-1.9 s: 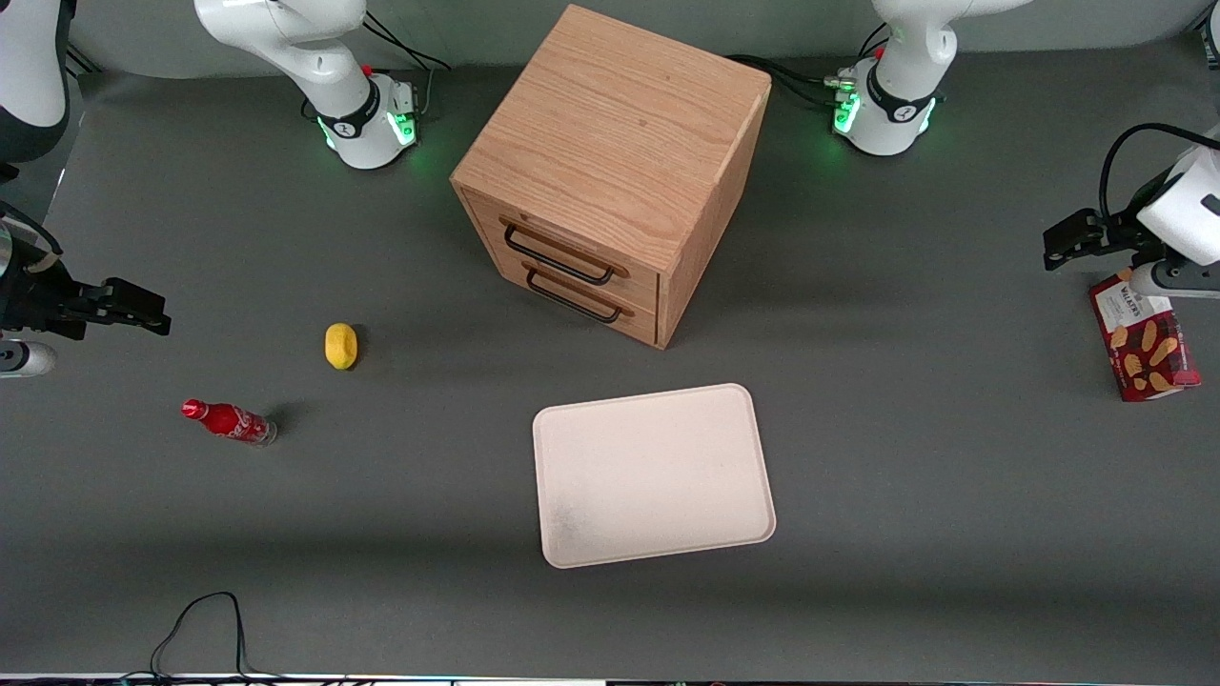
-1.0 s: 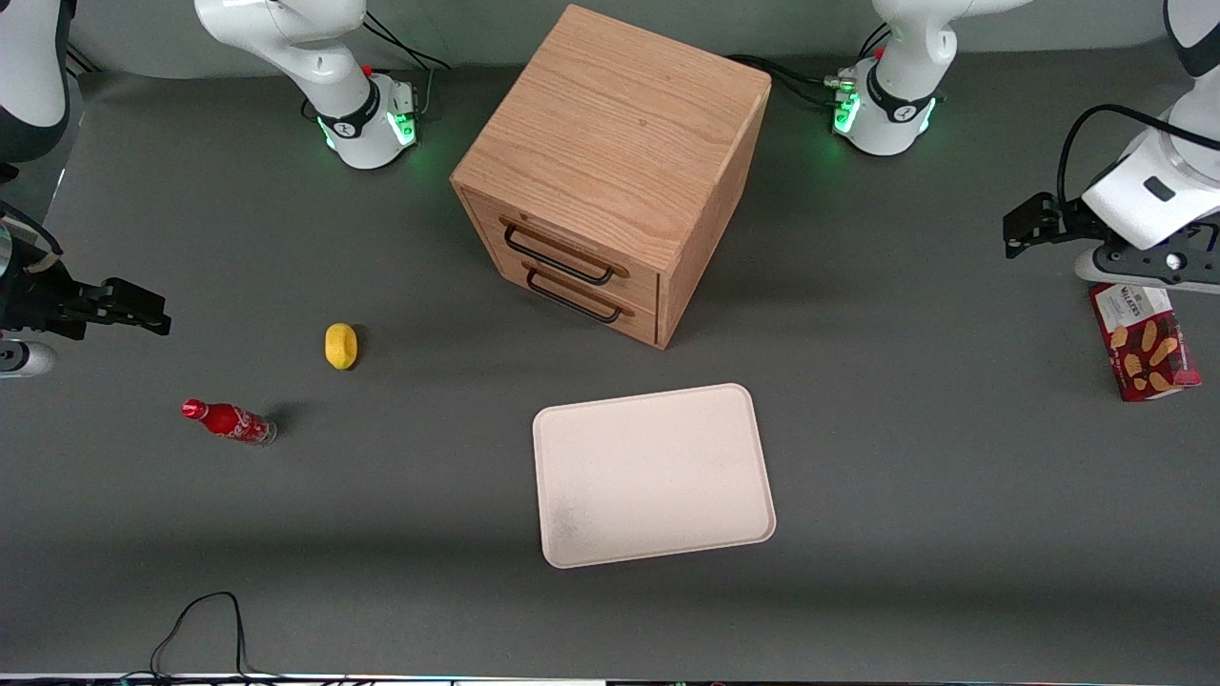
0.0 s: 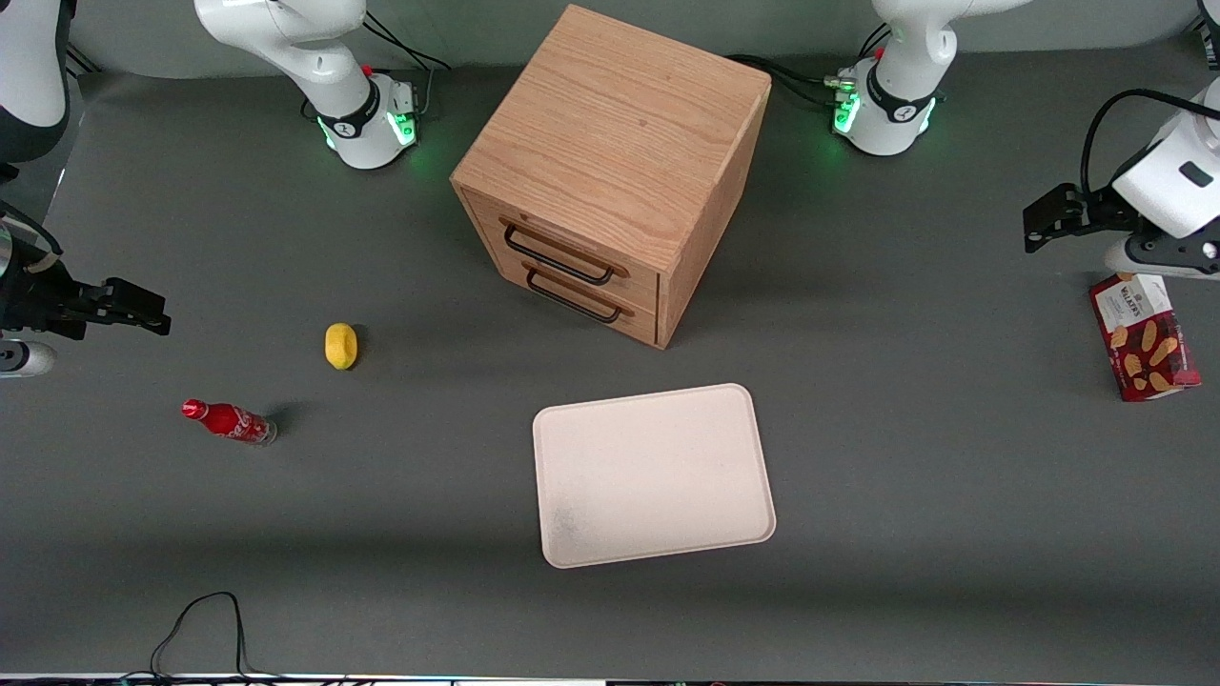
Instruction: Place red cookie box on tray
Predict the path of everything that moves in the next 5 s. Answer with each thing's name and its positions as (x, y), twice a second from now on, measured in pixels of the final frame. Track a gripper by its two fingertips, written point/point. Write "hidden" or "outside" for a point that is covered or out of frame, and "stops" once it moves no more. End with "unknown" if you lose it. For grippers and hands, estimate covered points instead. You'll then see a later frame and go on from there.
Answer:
gripper: (1029, 247)/(1113, 253) (1104, 250)/(1193, 254) outside outside outside (1218, 345)/outside (1157, 350)/(1211, 359) (1128, 345)/(1180, 351) (1137, 344)/(1175, 348) (1153, 347)/(1158, 347) (1170, 342)/(1174, 343)

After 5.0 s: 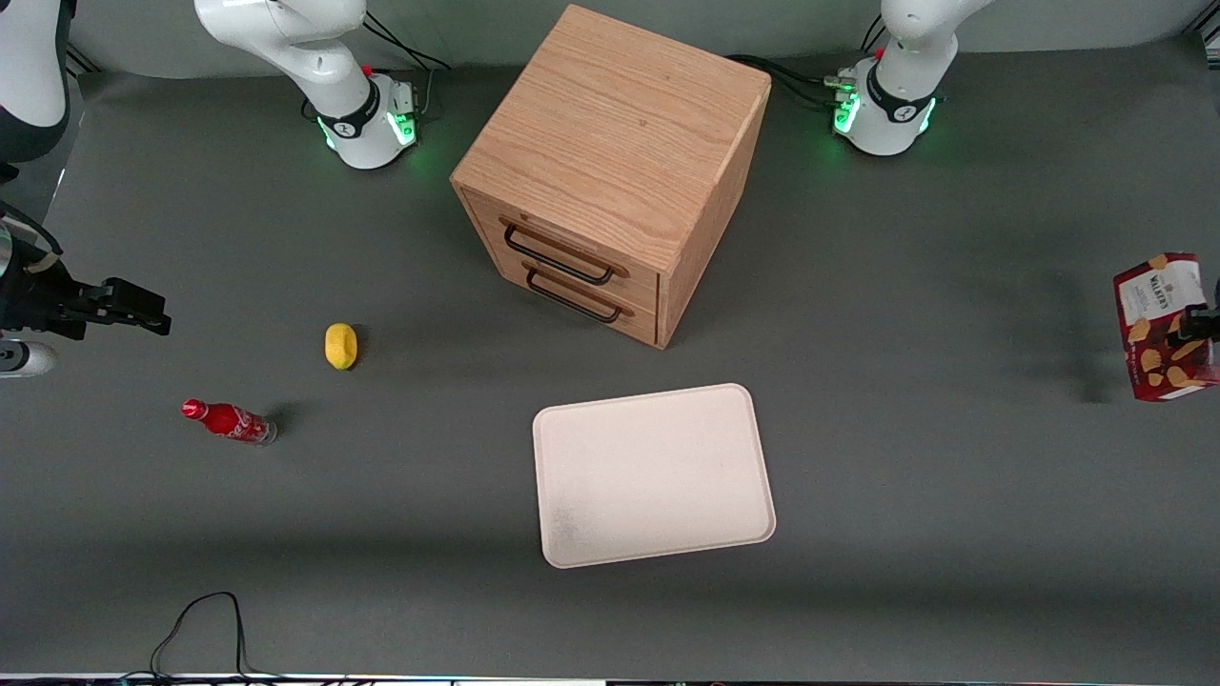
red cookie box: (1167, 328) (1209, 282) (1207, 259) (1055, 279) (888, 341) (797, 410) (760, 435) (745, 437) stops
gripper: (1171, 341)/(1176, 342) outside outside (1039, 292)/(1046, 292) (881, 373)/(887, 373) (780, 445)/(786, 445) (776, 459)/(781, 458) (753, 460)/(758, 460) (737, 453)/(741, 452) (733, 454)/(748, 452) (718, 456)/(771, 449)

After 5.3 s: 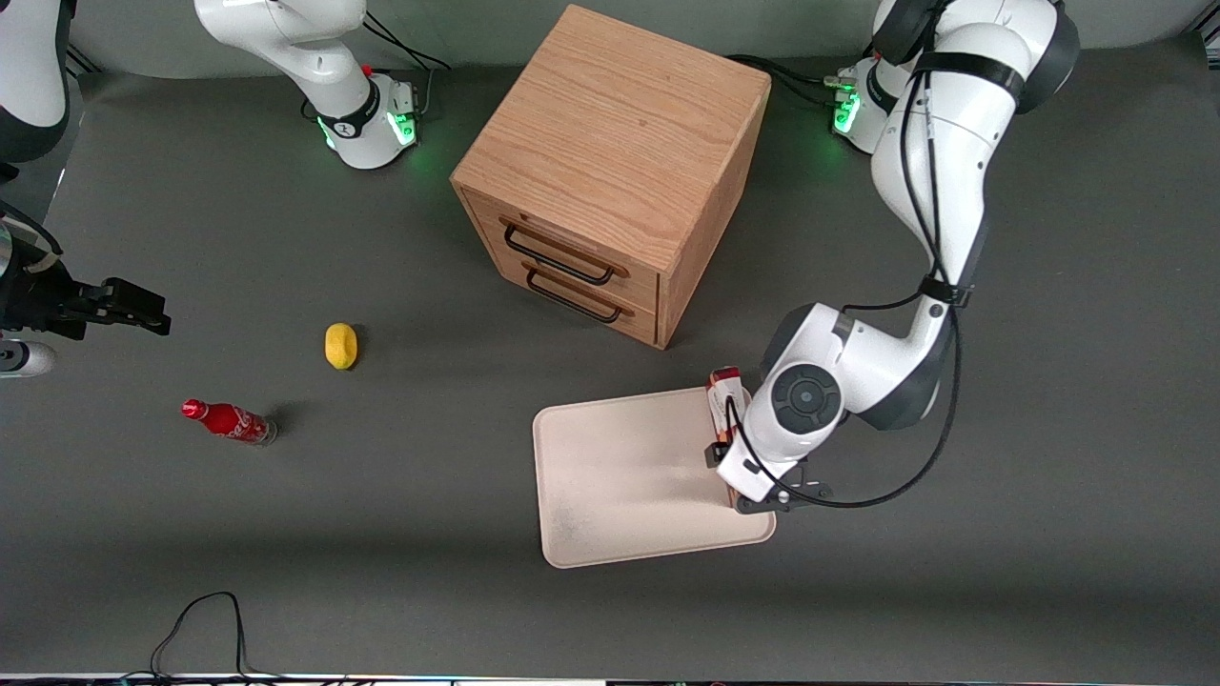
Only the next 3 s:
gripper: (724, 461)/(778, 453) (813, 476)/(875, 467) (1018, 433)/(1096, 427) (1030, 372)/(1114, 366) (1020, 342)/(1097, 334) (1029, 291)/(1106, 282) (1027, 274)/(1104, 267)

